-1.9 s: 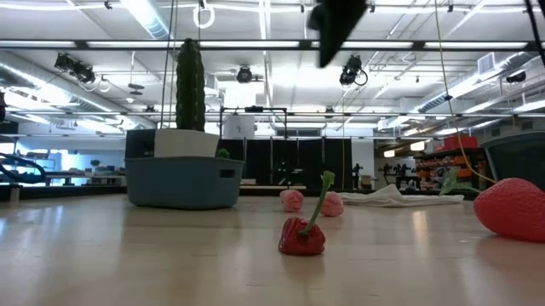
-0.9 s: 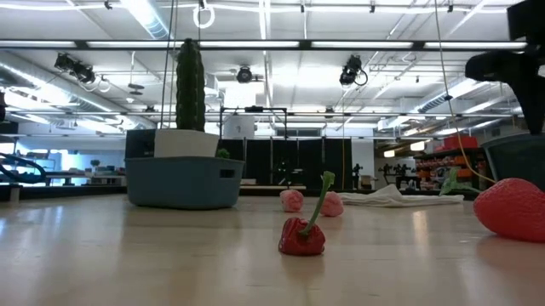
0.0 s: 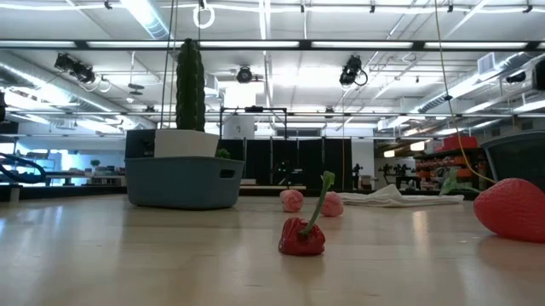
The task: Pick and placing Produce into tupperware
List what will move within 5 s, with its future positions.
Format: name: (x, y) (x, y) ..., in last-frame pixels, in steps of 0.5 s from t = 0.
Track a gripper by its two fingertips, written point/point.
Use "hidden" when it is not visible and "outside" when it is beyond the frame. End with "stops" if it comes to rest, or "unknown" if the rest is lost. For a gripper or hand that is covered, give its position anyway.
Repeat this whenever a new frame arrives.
red toy strawberry: hidden hidden hidden hidden hidden hidden hidden (508, 142) (340, 93) (207, 86) (193, 137)
robot's right gripper: outside outside outside outside outside outside outside (523, 157)/(474, 142) (276, 81)/(271, 71) (192, 94)/(196, 93) (189, 157)/(194, 153)

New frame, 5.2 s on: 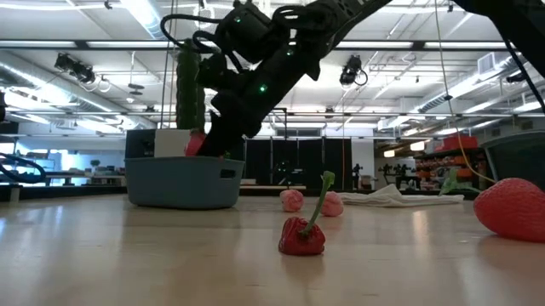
red toy strawberry: (197, 153) (204, 155) (219, 172) (223, 177) stops
robot's left gripper: outside outside outside outside outside/(0, 81) outside outside outside outside outside outside
robot's right gripper: (197, 163)/(202, 159) (204, 168)/(207, 164) (211, 130)/(214, 131) (297, 11)/(295, 27) (351, 50)/(351, 60) (353, 64)/(356, 72) (352, 63)/(355, 71) (352, 62)/(355, 71) (353, 62)/(355, 71) (352, 62)/(355, 71) (349, 56)/(352, 67)

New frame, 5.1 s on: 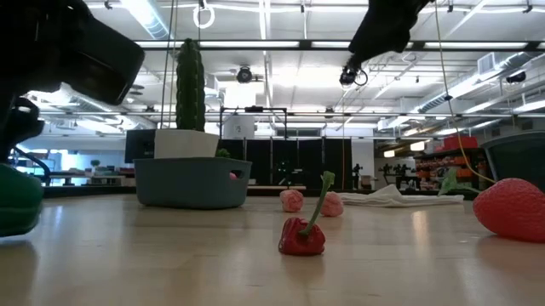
green bell pepper: (9, 201) (165, 173) (186, 134) (177, 135) hidden hidden hidden hidden hidden hidden hidden
robot's left gripper: outside (160, 183)/(176, 179) (195, 145)/(213, 145) (170, 131)/(188, 139) (164, 168)/(184, 177) (165, 168)/(185, 177) (231, 90)/(257, 78) (231, 66)/(257, 48) (238, 83)/(264, 70) stops
robot's right gripper: (349, 51)/(351, 63) (352, 46)/(352, 59) (351, 47)/(352, 59) (352, 48)/(352, 59) (352, 48)/(352, 59) (352, 48)/(352, 59) (380, 66)/(375, 77) (457, 140)/(441, 151) (468, 114)/(446, 135) (474, 179)/(453, 194) (469, 179)/(453, 194)

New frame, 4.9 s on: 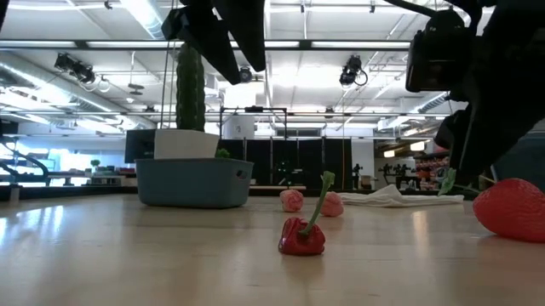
red toy strawberry with leafy stem: (515, 210) (515, 210) (542, 209) hidden hidden hidden hidden hidden hidden (405, 148) (305, 151)
robot's left gripper: (238, 83)/(262, 70) (239, 83)/(262, 70) (238, 83)/(261, 71) (237, 84)/(260, 72) (238, 84)/(260, 72) (238, 84)/(260, 71) (238, 84)/(260, 71) (238, 84)/(260, 71) (238, 83)/(261, 71) (223, 53)/(238, 41) outside
robot's right gripper: (466, 175)/(450, 192) (463, 178)/(450, 191) (459, 210)/(446, 219) (499, 167)/(480, 185) outside outside outside outside outside (368, 34)/(368, 34) (261, 26)/(261, 26)

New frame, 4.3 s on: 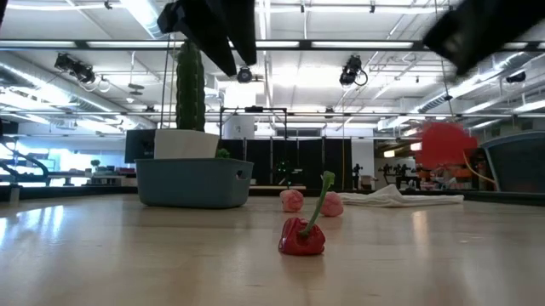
red toy strawberry with leafy stem: (445, 147) (345, 150) (245, 152) (207, 159) (206, 166) stops
small pink berry: (331, 204) (331, 204) (331, 204) (331, 204) (331, 204) (331, 204) (331, 204) (331, 204) (331, 204) (313, 146) (294, 89)
robot's left gripper: (235, 76)/(254, 65) (200, 10)/outside outside outside outside outside (200, 15)/(208, 6) (226, 83)/(238, 72) (192, 120)/(203, 113) (129, 117)/(129, 116) (102, 75)/(104, 78)
robot's right gripper: (457, 76)/(456, 76) (293, 28)/(293, 28) (229, 90)/(229, 90) (213, 116)/(213, 117) (217, 122)/(219, 125) (270, 68)/(270, 78) outside (438, 32)/(398, 60) (355, 185)/(341, 171) (330, 217)/(323, 207) (307, 123)/(306, 124)

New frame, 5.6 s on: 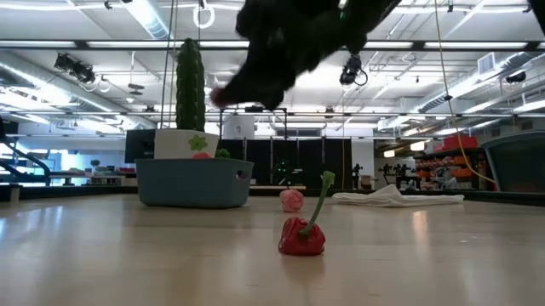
small pink berry: (220, 97) (221, 131) hidden hidden hidden hidden hidden hidden hidden hidden hidden
small pink berry: (291, 201) (291, 201) (291, 201) (291, 201) (291, 201) (300, 200) (299, 199) (300, 198) (301, 197) (238, 144) (175, 91)
robot's left gripper: (129, 4)/outside (126, 0)/outside outside (178, 16)/(190, 2) (288, 133)/(307, 131) (285, 194)/(304, 195) (288, 197)/(304, 199) (296, 194)/(311, 195) (303, 190)/(304, 190) (263, 84)/(263, 84) (180, 60)/(180, 60)
robot's right gripper: (216, 97)/(217, 101) (219, 132)/(219, 133) (248, 131)/(249, 134) (394, 141)/(376, 147) (458, 99)/(440, 95) (485, 10)/(474, 16) outside outside outside outside outside

